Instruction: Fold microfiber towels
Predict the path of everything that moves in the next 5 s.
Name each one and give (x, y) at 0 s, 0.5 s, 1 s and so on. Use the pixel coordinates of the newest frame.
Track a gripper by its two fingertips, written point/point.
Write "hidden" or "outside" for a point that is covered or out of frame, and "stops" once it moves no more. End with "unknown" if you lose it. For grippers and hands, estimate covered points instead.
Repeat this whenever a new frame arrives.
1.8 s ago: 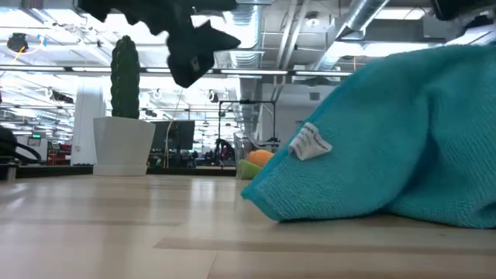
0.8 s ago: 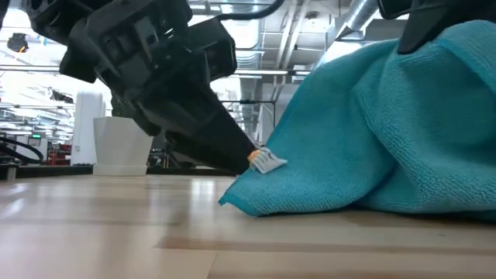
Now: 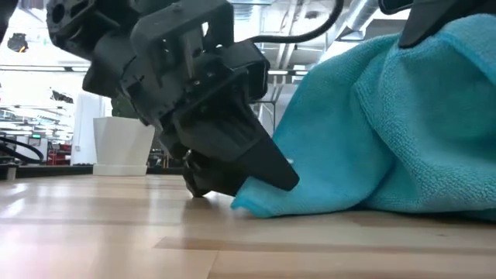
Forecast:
teal microfiber towel: (409, 130) (408, 130) (341, 191) (341, 194) (341, 194) (341, 194) (342, 194) (343, 193) (348, 192) (363, 190) (379, 187)
robot's left gripper: (281, 215)/(287, 197) (253, 209)/(254, 205) (84, 216)/(84, 216) (92, 211)/(92, 211) (90, 213)/(90, 213) (90, 212)/(90, 212) (94, 212)/(94, 212) (101, 211)/(101, 211) (121, 207)/(121, 207) (163, 198)/(163, 198) (221, 173)/(221, 173)
robot's right gripper: (411, 46)/(412, 51) (411, 49)/(412, 56) outside (423, 65)/(427, 103) (390, 102)/(389, 125) (384, 127)/(381, 137) (329, 58)/(331, 88) (353, 83)/(356, 105) (342, 122)/(351, 136) (365, 137)/(371, 149) (378, 134)/(381, 147)

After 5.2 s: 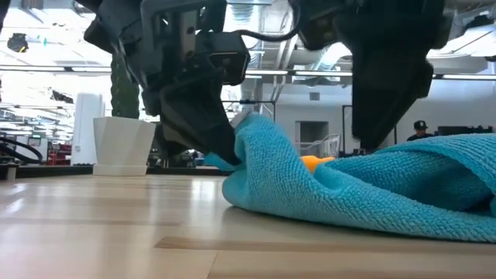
teal microfiber towel: (384, 186) (385, 186) (387, 186) (389, 186) (388, 185) (388, 186) (389, 186) (384, 164) (346, 125) (270, 107) (225, 95)
robot's left gripper: (237, 164)/(237, 164) (240, 165)/(240, 165) (239, 165)/(239, 165) (236, 166)/(236, 166) (238, 165)/(238, 165) (238, 165)/(238, 165) (237, 166)/(237, 166) (229, 165)/(229, 165) (179, 53)/(179, 53) outside (130, 18)/(130, 18)
robot's right gripper: (370, 150)/(374, 158) (367, 175)/(375, 177) (420, 176)/(419, 184) outside (458, 120)/(471, 136) (401, 162)/(422, 167) (418, 178)/(434, 177) (407, 124)/(407, 125) outside outside outside

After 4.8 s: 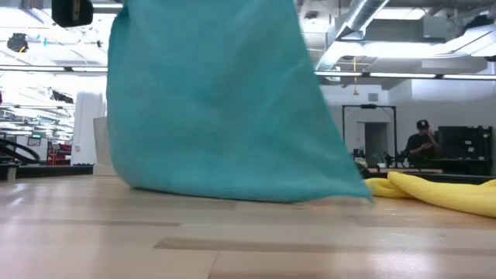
teal microfiber towel: (225, 97) (225, 91) (214, 88) (186, 106) (187, 145) (194, 157) (199, 162) (200, 166) (202, 168) (203, 169) (202, 173)
robot's left gripper: (124, 1)/(124, 1) (140, 6)/(140, 6) (111, 26)/(111, 26) (41, 36)/(41, 36) (73, 83)/(73, 83) (123, 96)/(123, 96) (110, 118)/(110, 118) (137, 125)/(137, 125) (131, 145)/(131, 145) (123, 136)/(123, 136) (138, 145)/(138, 145)
robot's right gripper: outside outside outside (309, 3)/(309, 3) (316, 83)/(316, 83) (312, 126)/(312, 126) (298, 132)/(298, 132) (313, 157)/(313, 157) (312, 156)/(312, 156) (301, 128)/(301, 128) (304, 157)/(305, 157)

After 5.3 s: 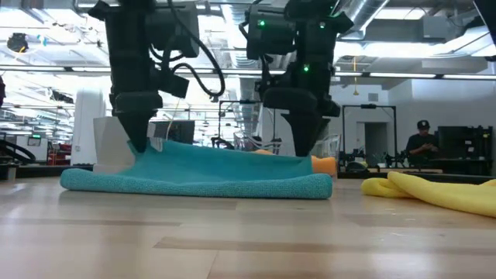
teal microfiber towel: (201, 176) (197, 180) (197, 184) stops
robot's left gripper: (140, 151)/(140, 151) (156, 147)/(157, 149) (155, 147)/(158, 151) (124, 157)/(124, 157) (125, 75)/(125, 75) (102, 143)/(102, 143) (92, 190)/(92, 190) (92, 194)/(92, 194) (92, 185)/(92, 185) (105, 148)/(105, 148) (94, 188)/(94, 188)
robot's right gripper: (300, 159)/(301, 158) (298, 160)/(303, 159) (292, 151)/(299, 151) (270, 128)/(276, 130) (243, 120)/(243, 120) (285, 174)/(285, 174) (302, 193)/(302, 193) (277, 129)/(277, 129) (298, 202)/(298, 202) stops

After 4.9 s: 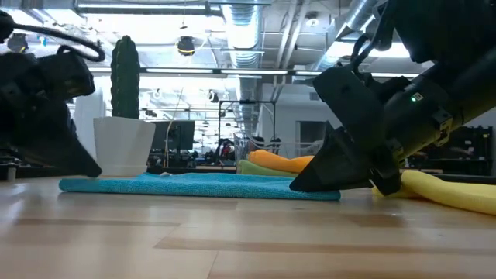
teal microfiber towel: (200, 186) (195, 186) (188, 186) (183, 186) (180, 186) (179, 186) (181, 187) (186, 188) (190, 189) stops
robot's left gripper: (98, 175)/(98, 175) (70, 203)/(70, 203) (82, 155)/(82, 155) (131, 182)/(131, 182) (112, 208)/(112, 208) (116, 205)/(116, 205) (101, 179)/(101, 179) (95, 112)/(95, 112) (64, 146)/(64, 146) (58, 158)/(58, 158) (168, 101)/(168, 101)
robot's right gripper: (297, 204)/(297, 204) (297, 204)/(297, 205) (300, 207)/(300, 207) (298, 205)/(298, 205) (287, 150)/(288, 151) (234, 189)/(234, 189) (250, 209)/(250, 209) (323, 121)/(323, 124) (341, 182)/(332, 179) (351, 211)/(346, 207) (345, 205)/(344, 204)

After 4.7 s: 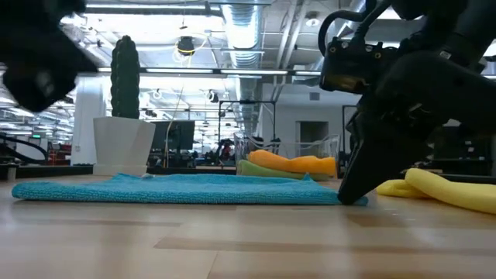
teal microfiber towel: (192, 189) (192, 190) (193, 190) (196, 191) (201, 181) (197, 175) (187, 176) (169, 176) (149, 177) stops
robot's left gripper: (99, 72)/(99, 72) (182, 142)/(182, 142) (208, 157)/(208, 157) (204, 185)/(204, 185) (201, 206)/(201, 206) (177, 224)/(177, 224) (144, 246)/(144, 246) (149, 245)/(149, 245) (167, 243)/(167, 243) stops
robot's right gripper: (350, 210)/(348, 209) (341, 200)/(340, 199) (344, 200)/(344, 200) (347, 200)/(346, 199) (327, 155)/(326, 155) (296, 139)/(296, 139) (295, 109)/(294, 109) (237, 73)/(236, 74) (209, 100)/(209, 100) (196, 87)/(196, 89) (193, 81)/(193, 90)

